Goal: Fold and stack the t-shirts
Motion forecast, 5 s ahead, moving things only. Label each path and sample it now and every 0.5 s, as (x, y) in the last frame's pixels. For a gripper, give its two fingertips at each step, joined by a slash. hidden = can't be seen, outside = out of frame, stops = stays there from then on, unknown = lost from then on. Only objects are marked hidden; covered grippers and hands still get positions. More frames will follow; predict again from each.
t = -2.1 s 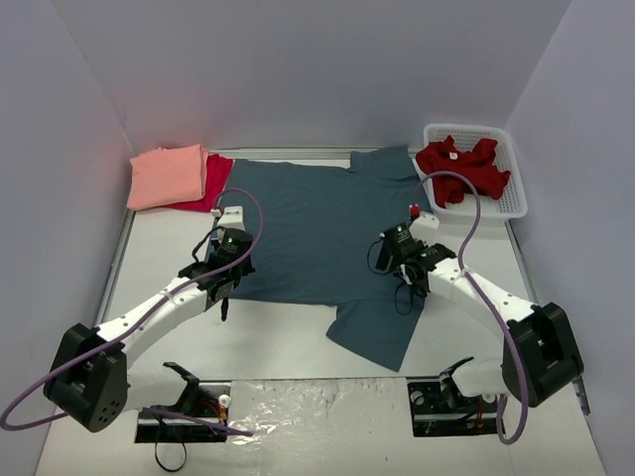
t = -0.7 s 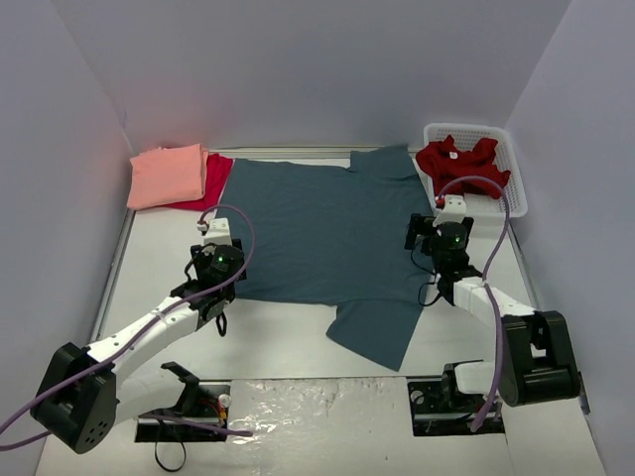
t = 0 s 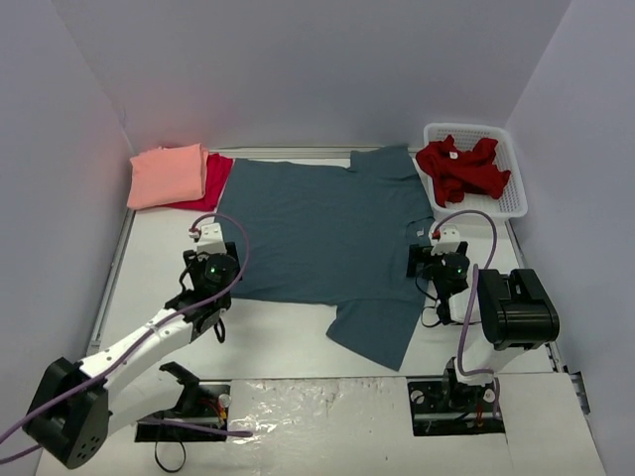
robot's left gripper: (204, 263)/(227, 258) (174, 265)/(202, 256) (172, 258)/(201, 253) (174, 245)/(207, 240) (171, 248)/(206, 242) (176, 256)/(210, 254) (183, 263)/(217, 265) (178, 242)/(213, 242) (186, 246)/(220, 249) (176, 236)/(211, 234) (175, 241)/(209, 239)
robot's right gripper: (411, 255)/(444, 252) (408, 249)/(442, 245) (412, 244)/(446, 241) stops

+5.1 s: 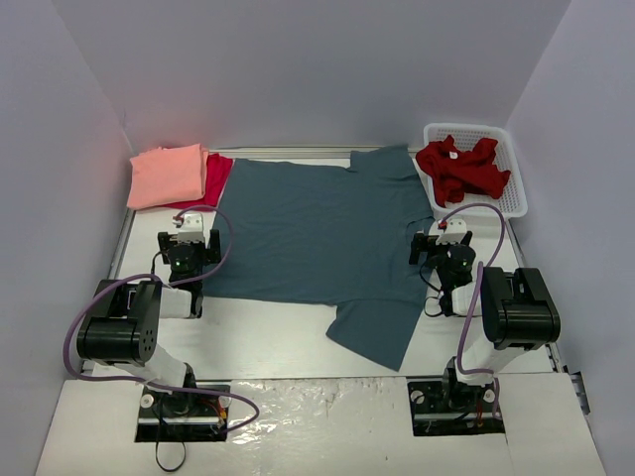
robot's left gripper: (175, 241)/(209, 239) (175, 241)/(209, 239) (175, 241)/(209, 239) (175, 241)/(209, 239) (175, 241)/(209, 239) (175, 241)/(209, 239) (175, 241)/(209, 239) (174, 240)/(209, 238) (160, 216)/(198, 217) (168, 239)/(204, 255) (177, 253)/(209, 273)
robot's right gripper: (414, 241)/(448, 240) (414, 241)/(447, 240) (414, 241)/(447, 240) (414, 241)/(448, 240) (414, 241)/(448, 240) (414, 241)/(447, 240) (414, 241)/(447, 240) (414, 236)/(448, 234) (411, 216)/(445, 207) (416, 235)/(452, 222) (402, 251)/(433, 229)

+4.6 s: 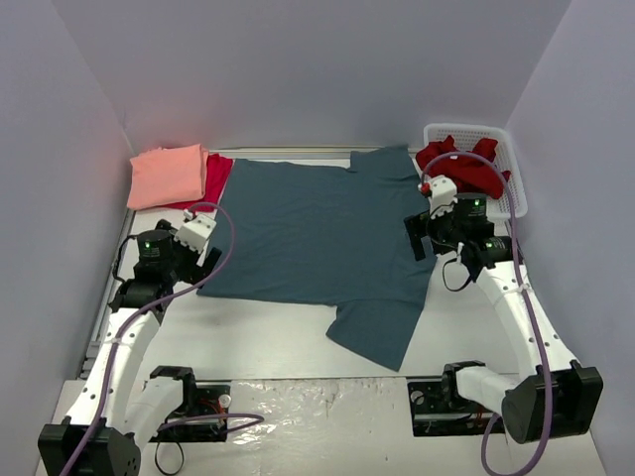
dark teal t-shirt: (328, 245) (328, 245) (328, 245) (328, 245) (328, 244) (328, 240) (325, 232) (323, 225) stops
robot's left gripper: (170, 245)/(204, 263) (180, 254)/(212, 273) (198, 230)/(227, 246) (221, 218)/(247, 230) (237, 227)/(261, 239) (237, 220)/(261, 231) (234, 213)/(260, 222) (234, 206)/(261, 213) (209, 184)/(241, 199) (187, 271)/(216, 293) (181, 279)/(210, 303)
robot's right gripper: (412, 243)/(447, 227) (400, 255)/(428, 234) (389, 240)/(416, 221) (387, 224)/(415, 212) (387, 224)/(414, 212) (383, 220)/(409, 208) (375, 207)/(400, 195) (374, 199)/(399, 186) (387, 194)/(417, 177) (384, 290)/(405, 259) (394, 323)/(408, 287)

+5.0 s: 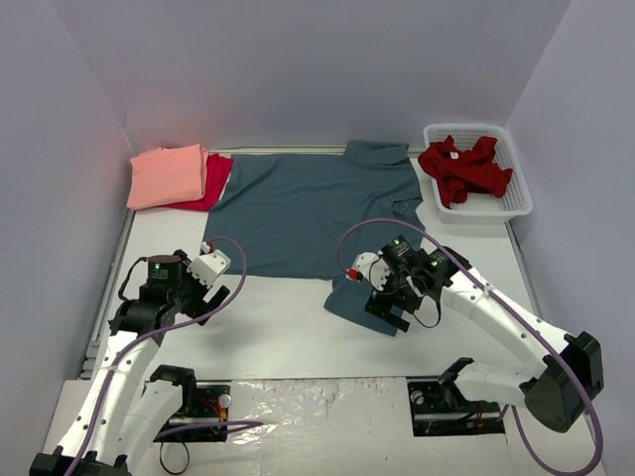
robot's left gripper: (181, 279)/(210, 303) (177, 280)/(207, 303) (177, 281)/(207, 303) (178, 282)/(208, 304) (180, 283)/(209, 305) (180, 283)/(209, 305) (180, 283)/(209, 305) (180, 282)/(209, 305) (178, 279)/(206, 304) (186, 273)/(207, 301) (190, 262)/(205, 290)
robot's right gripper: (394, 323)/(408, 287) (401, 327)/(409, 294) (399, 333)/(404, 303) (396, 340)/(399, 312) (391, 337)/(393, 320) (389, 338)/(391, 324) (387, 336)/(388, 328) (389, 333)/(389, 330) (389, 328)/(389, 326) (395, 327)/(395, 324) (405, 322)/(406, 320)

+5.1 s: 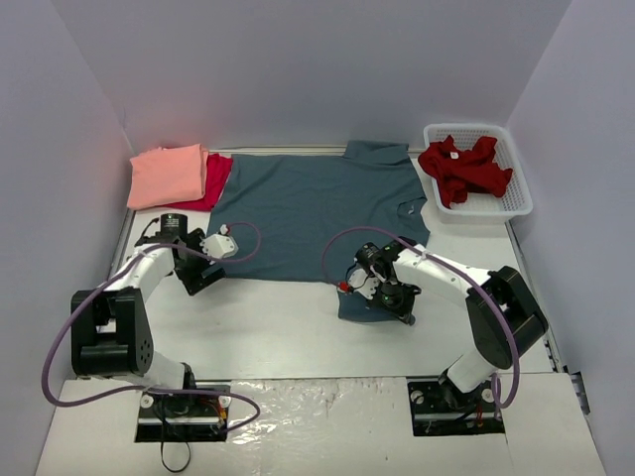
robot's left gripper: (189, 261)/(203, 288) (194, 261)/(204, 284) (202, 266)/(208, 283) (207, 272)/(208, 275) (204, 276)/(205, 279) (198, 278)/(199, 282) (200, 293)/(201, 296) (199, 297)/(200, 299) (200, 278)/(201, 280) (201, 266)/(202, 268) (205, 253)/(206, 254)
robot's right gripper: (406, 322)/(406, 320) (409, 323)/(410, 321) (411, 322)/(411, 321) (411, 322)/(412, 320) (413, 321)/(414, 319) (418, 317)/(419, 315) (423, 316)/(424, 314) (422, 298)/(423, 295) (417, 260)/(418, 258) (414, 231)/(415, 229) (411, 219)/(412, 217)

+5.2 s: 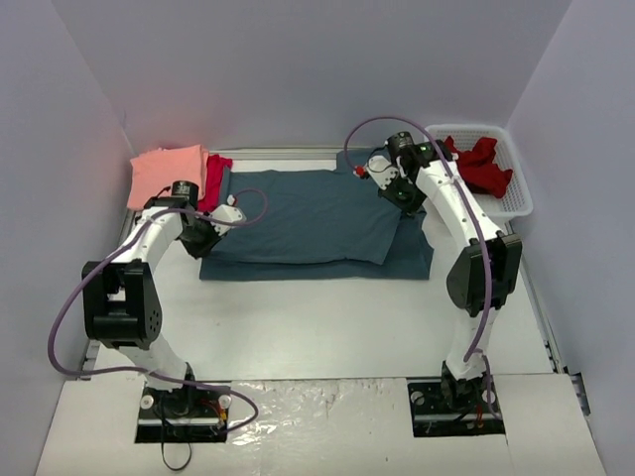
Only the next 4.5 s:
robot's left gripper: (206, 254)/(207, 256) (208, 255)/(209, 256) (209, 247)/(210, 248) (202, 236)/(210, 246) (185, 240)/(205, 257) (196, 265)/(216, 279) stops
robot's right gripper: (409, 216)/(411, 214) (404, 212)/(405, 210) (401, 206)/(403, 204) (392, 215)/(406, 198) (392, 229)/(407, 210) (383, 240)/(387, 233) (375, 253)/(381, 244) (372, 256)/(377, 247) (374, 252)/(376, 248) (374, 241)/(376, 239)

